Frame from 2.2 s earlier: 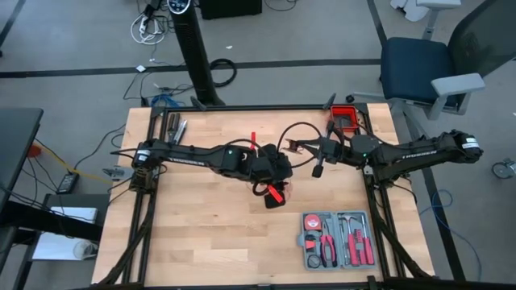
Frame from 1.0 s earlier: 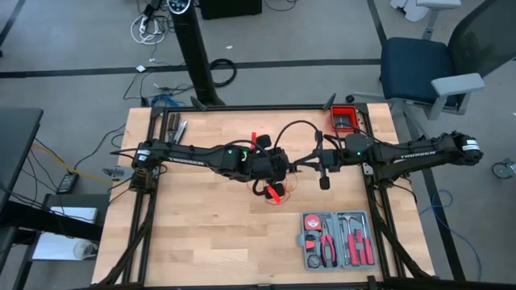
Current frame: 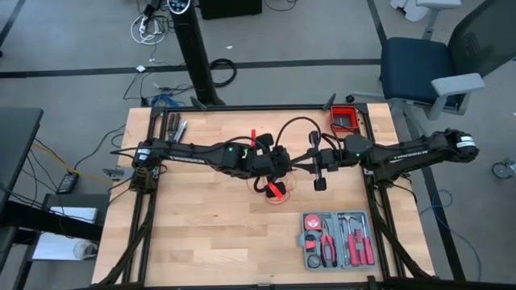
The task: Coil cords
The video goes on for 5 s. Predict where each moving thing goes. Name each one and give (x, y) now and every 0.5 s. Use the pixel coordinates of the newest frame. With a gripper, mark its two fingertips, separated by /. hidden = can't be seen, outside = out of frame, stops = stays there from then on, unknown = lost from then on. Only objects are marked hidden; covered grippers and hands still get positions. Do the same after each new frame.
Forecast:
black wire spool: (285, 167) (284, 155) (288, 153) (298, 156) (302, 151) (294, 147) (290, 145) (288, 143) (283, 138) (277, 133) (271, 128)
robot's left gripper: (283, 163)/(283, 163) (279, 151)/(279, 151) (279, 144)/(279, 144) (297, 156)/(297, 156) (300, 149)/(300, 149) (291, 147)/(291, 147) (281, 139)/(281, 139) (282, 141)/(282, 141) (282, 140)/(282, 140) (281, 136)/(281, 136) (264, 127)/(264, 127)
robot's right gripper: (290, 164)/(290, 161) (303, 143)/(304, 140) (300, 144)/(301, 141) (311, 150)/(312, 148) (316, 147)/(317, 145) (306, 158)/(307, 155) (296, 158)/(297, 155) (294, 161)/(295, 159) (292, 166)/(293, 162) (292, 168)/(294, 163) (288, 155)/(290, 150)

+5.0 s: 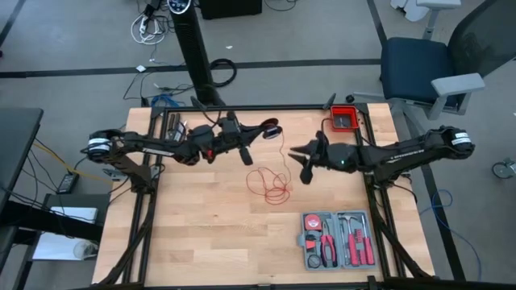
black wire spool: (271, 128) (262, 112) (255, 100) stops
robot's left gripper: (264, 127)/(264, 127) (255, 111)/(255, 111) (249, 100)/(249, 100) stops
robot's right gripper: (288, 155)/(290, 150) (280, 141)/(282, 137) (275, 137)/(277, 133) (275, 135)/(277, 132) (268, 132)/(268, 130) (266, 134)/(266, 134) (261, 136)/(261, 136) (268, 141)/(270, 136) (267, 135)/(268, 131) (267, 130)/(267, 130) (265, 126)/(265, 126)

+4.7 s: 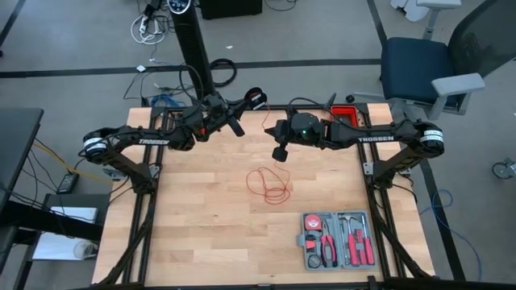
robot's right gripper: (266, 131)/(266, 131) (268, 125)/(268, 125) (263, 133)/(263, 133) (260, 128)/(260, 128) (249, 132)/(249, 132) (253, 127)/(253, 127) (258, 138)/(258, 137) (261, 151)/(260, 147) (272, 139)/(270, 136) (269, 146)/(266, 145) (269, 144)/(267, 144)

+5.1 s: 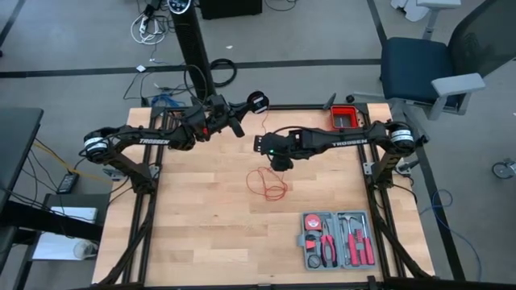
black wire spool: (258, 102) (258, 103) (258, 103) (259, 104) (259, 104) (259, 105) (259, 106) (260, 109) (261, 113) (261, 117) (263, 119)
robot's left gripper: (252, 103)/(252, 103) (253, 104)/(253, 104) (253, 105)/(253, 105) (253, 105)/(253, 105) (253, 105)/(253, 105) (253, 105)/(253, 105) (254, 106)/(254, 106) (254, 107)/(254, 107) (256, 112)/(256, 112) (258, 116)/(258, 116) (257, 116)/(257, 116)
robot's right gripper: (269, 143)/(268, 143) (272, 141)/(268, 141) (273, 140)/(268, 140) (274, 143)/(270, 143) (270, 142)/(266, 143) (265, 139)/(264, 139) (261, 132)/(261, 132) (252, 126)/(252, 126) (245, 120)/(245, 120) (250, 106)/(250, 106) (272, 104)/(272, 104)

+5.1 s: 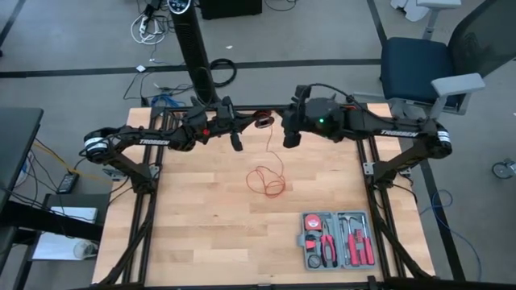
black wire spool: (264, 119) (263, 118) (261, 114) (259, 111) (256, 106) (254, 100) (255, 100) (255, 101) (255, 101) (256, 103) (257, 105)
robot's left gripper: (258, 117)/(258, 117) (257, 115)/(257, 115) (255, 111)/(255, 111) (254, 110)/(254, 110) (250, 104)/(250, 104) (248, 99)/(248, 99) (249, 100)/(249, 100) (248, 99)/(248, 99) (249, 101)/(249, 101) (252, 104)/(252, 104) (252, 104)/(252, 104)
robot's right gripper: (275, 109)/(275, 108) (276, 126)/(277, 124) (280, 134)/(281, 130) (283, 139)/(284, 134) (281, 142)/(282, 137) (282, 141)/(283, 136) (288, 140)/(289, 136) (287, 139)/(288, 132) (290, 140)/(292, 132) (288, 146)/(289, 137) (289, 136)/(291, 126)

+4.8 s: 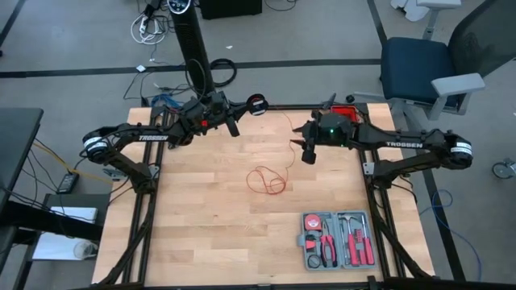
black wire spool: (257, 105) (257, 106) (257, 106) (257, 105) (259, 109) (262, 117) (266, 124) (269, 127) (270, 125) (269, 126) (275, 138)
robot's left gripper: (252, 104)/(252, 104) (252, 105)/(252, 105) (252, 105)/(252, 105) (251, 104)/(251, 104) (254, 113)/(254, 113) (257, 130)/(257, 130) (262, 128)/(262, 128) (265, 122)/(265, 122) (266, 121)/(266, 121) (262, 114)/(265, 121) (257, 127)/(260, 134)
robot's right gripper: (291, 140)/(293, 132) (291, 154)/(288, 143) (291, 153)/(288, 143) (307, 151)/(303, 145) (287, 138)/(288, 129) (278, 129)/(279, 121) (276, 129)/(276, 121) (276, 126)/(276, 118) (272, 125)/(272, 122) (273, 124)/(273, 124) (279, 134)/(279, 134)

